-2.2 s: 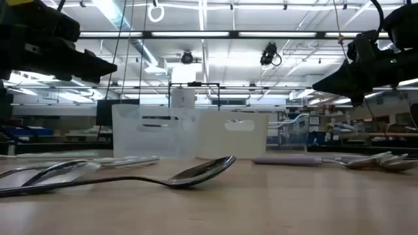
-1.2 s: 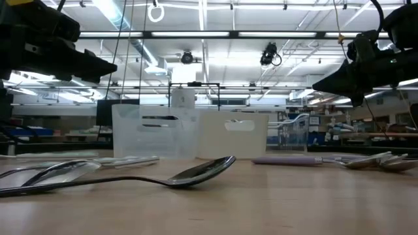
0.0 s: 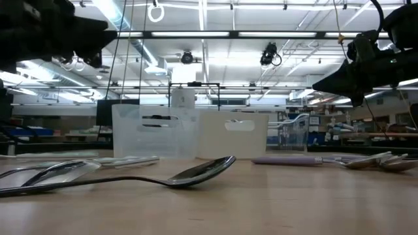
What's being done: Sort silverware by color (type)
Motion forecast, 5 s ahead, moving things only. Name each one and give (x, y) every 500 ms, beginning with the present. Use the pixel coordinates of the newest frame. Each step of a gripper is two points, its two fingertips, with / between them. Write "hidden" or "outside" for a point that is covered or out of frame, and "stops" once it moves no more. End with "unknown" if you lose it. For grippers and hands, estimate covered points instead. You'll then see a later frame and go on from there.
purple-handled spoon: (370, 162) (370, 162) (370, 162) (370, 162) (370, 162) (370, 162) (370, 162) (368, 161) (364, 159) (353, 145) (314, 107)
robot's left gripper: (118, 35)/(109, 27) (117, 46)/(110, 33) (112, 24)/(102, 10) (117, 31)/(110, 18) (121, 40)/(116, 29) (129, 64)/(126, 50) (128, 63)/(125, 48) (125, 58)/(119, 42) (123, 63)/(116, 48) (122, 70)/(115, 55) (121, 75)/(115, 61)
robot's right gripper: (313, 88)/(313, 88) (313, 88)/(313, 88) (311, 54)/(311, 54) (299, 62)/(299, 63) (314, 103)/(313, 105) (327, 125)/(325, 127) (351, 141)/(354, 141) (345, 150)/(359, 149) (353, 166)/(360, 165) (340, 145)/(344, 145) (296, 102)/(299, 103)

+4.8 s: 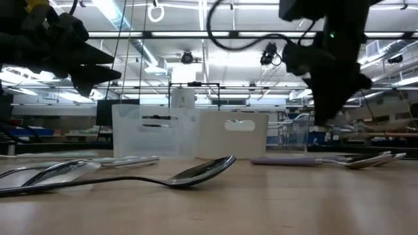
purple-handled spoon: (340, 124) (276, 82) (234, 91) (220, 107) (222, 120) hidden hidden hidden hidden hidden hidden
robot's left gripper: (121, 75)/(114, 61) (120, 77)/(115, 61) (120, 78)/(116, 59) (120, 76)/(116, 57) (121, 75)/(116, 59) (125, 66)/(121, 55) (125, 69)/(125, 59) (125, 61)/(127, 52) (124, 63)/(129, 56) (126, 62)/(130, 54) (130, 61)/(131, 51)
robot's right gripper: (319, 122)/(322, 122) (254, 79)/(257, 81) (213, 80)/(215, 82) (201, 95)/(203, 97) (214, 117)/(218, 118) (212, 105)/(219, 109) (223, 82)/(225, 88) (257, 104)/(257, 108) (303, 135)/(299, 135) (331, 158)/(327, 156) (329, 163)/(327, 162)

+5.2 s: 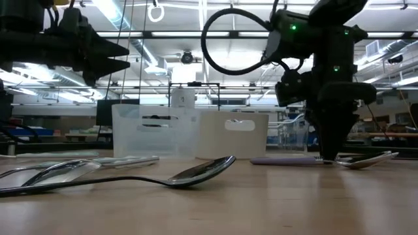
purple-handled spoon: (337, 159) (291, 131) (247, 98) (222, 86) hidden hidden hidden hidden hidden hidden hidden
robot's left gripper: (130, 64)/(130, 53) (129, 74)/(129, 62) (129, 73)/(128, 61) (129, 74)/(128, 62) (128, 77)/(127, 66) (126, 84)/(126, 73) (110, 103)/(110, 90) (110, 96)/(113, 82) (110, 102)/(116, 87) (105, 107)/(114, 91) (116, 119)/(125, 104)
robot's right gripper: (324, 160)/(322, 160) (291, 132)/(291, 132) (245, 90)/(244, 92) (210, 86)/(211, 88) (215, 121)/(217, 122) (223, 127)/(226, 128) (217, 115)/(220, 117) (204, 93)/(206, 95) (223, 85)/(224, 87) (243, 89)/(241, 92) (250, 89)/(247, 91)

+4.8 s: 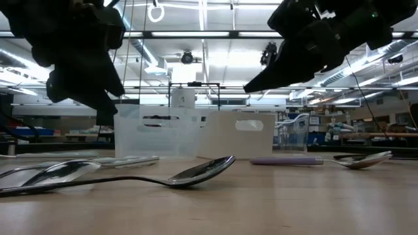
pale-green-handled utensil: (63, 167) (63, 167) (63, 167) (63, 167) (60, 166) (49, 159) (72, 100) (120, 77) (146, 69) (154, 86) (146, 119)
robot's left gripper: (117, 114)/(124, 96) (124, 109)/(133, 101) (114, 131)/(134, 124) (72, 167)/(95, 164) (64, 173)/(70, 174) (57, 162)/(58, 163) (90, 101)/(91, 100) (148, 65)/(150, 64) (166, 57)/(169, 56) (169, 75)/(172, 75) (156, 113)/(159, 113)
robot's right gripper: (249, 88)/(246, 90) (251, 92)/(248, 93) (249, 94)/(245, 95) (250, 93)/(245, 94) (249, 91)/(244, 92) (249, 91)/(244, 92) (251, 97)/(247, 97) (258, 90)/(255, 91) (259, 94)/(257, 94) (266, 99)/(264, 99) (270, 100)/(266, 101)

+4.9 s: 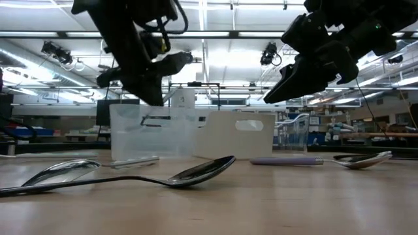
pale-green-handled utensil: (149, 116) (136, 132) (135, 142) (135, 146) stops
pale-green-handled spoon: (88, 168) (88, 168) (88, 168) (88, 168) (88, 168) (88, 168) (88, 168) (80, 168) (69, 165) (90, 133) (119, 94)
translucent plastic bin: (153, 133) (139, 133) stops
robot's left gripper: (158, 108)/(161, 107) (152, 123)/(156, 122) (150, 109)/(162, 107) (164, 84)/(174, 76) (152, 104)/(162, 96) (152, 106)/(165, 99) (129, 143)/(147, 139) (85, 175)/(101, 175) (74, 174)/(75, 174) (97, 140)/(98, 140) (127, 97)/(128, 97)
robot's right gripper: (270, 100)/(266, 100) (272, 102)/(268, 102) (274, 106)/(270, 106) (270, 111)/(267, 111) (268, 109)/(268, 109) (267, 108)/(266, 107) (262, 102)/(262, 101) (259, 98)/(258, 97) stops

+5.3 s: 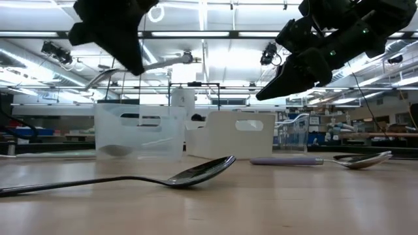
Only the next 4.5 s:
pale-green-handled utensil: (135, 146) (135, 146) (135, 146) (135, 146) (131, 146) (124, 146) stops
pale-green-handled spoon: (136, 70) (140, 64) (147, 64) (145, 78) (139, 106) (126, 137) (125, 149) stops
translucent plastic bin: (139, 133) (139, 133) (139, 133) (139, 133) (134, 132) (126, 132) stops
robot's left gripper: (141, 74)/(141, 74) (145, 68)/(145, 68) (147, 68)/(147, 68) (149, 78)/(149, 78) (137, 115)/(137, 115) (131, 129)/(132, 129) (134, 115)/(146, 114) (133, 85)/(143, 84) (161, 60)/(167, 54) (172, 79)/(176, 70)
robot's right gripper: (259, 97)/(258, 97) (262, 102)/(260, 102) (264, 100)/(262, 100) (263, 97)/(261, 98) (263, 93)/(260, 93) (261, 89)/(258, 90) (261, 90)/(258, 91) (266, 98)/(263, 99) (285, 110)/(280, 111) (290, 111)/(286, 111)

